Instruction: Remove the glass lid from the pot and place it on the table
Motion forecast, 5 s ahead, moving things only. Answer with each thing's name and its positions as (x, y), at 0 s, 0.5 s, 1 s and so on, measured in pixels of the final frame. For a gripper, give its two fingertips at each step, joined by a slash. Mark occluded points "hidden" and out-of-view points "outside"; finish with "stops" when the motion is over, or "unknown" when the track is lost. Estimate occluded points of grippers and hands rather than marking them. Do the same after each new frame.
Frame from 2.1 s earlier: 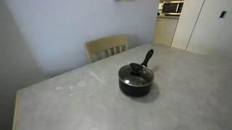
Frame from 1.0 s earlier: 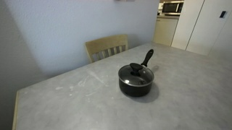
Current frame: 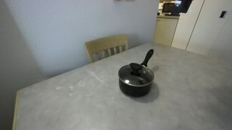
gripper: (182, 12)/(174, 15) (168, 30)/(161, 35) (147, 43)/(139, 50) (145, 45)/(137, 52) (144, 56)/(135, 63) (138, 61)/(129, 69) (133, 65)/(126, 70) (134, 65)/(127, 71) (137, 64)/(127, 72) (139, 68)/(131, 74) (139, 68)/(135, 72)

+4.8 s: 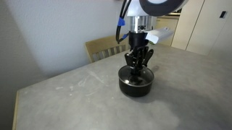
glass lid with black knob: (136, 74) (138, 74) (140, 66) (141, 58) (150, 51) (173, 48) (188, 49) (186, 56) (184, 64) (179, 67) (176, 69)
gripper: (139, 68)/(134, 72) (141, 67)/(136, 71) (142, 60)/(138, 63) (145, 50)/(140, 53) (152, 44)/(148, 47) (176, 41)/(174, 43) (192, 42)/(191, 44) (196, 49)/(195, 52) (188, 59)/(187, 62) (181, 62)/(180, 65) (178, 64)/(177, 67)

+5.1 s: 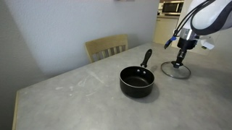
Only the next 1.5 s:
gripper: (178, 65)/(177, 67) (176, 64)/(175, 67) (176, 63)/(175, 67) (176, 57)/(175, 63)

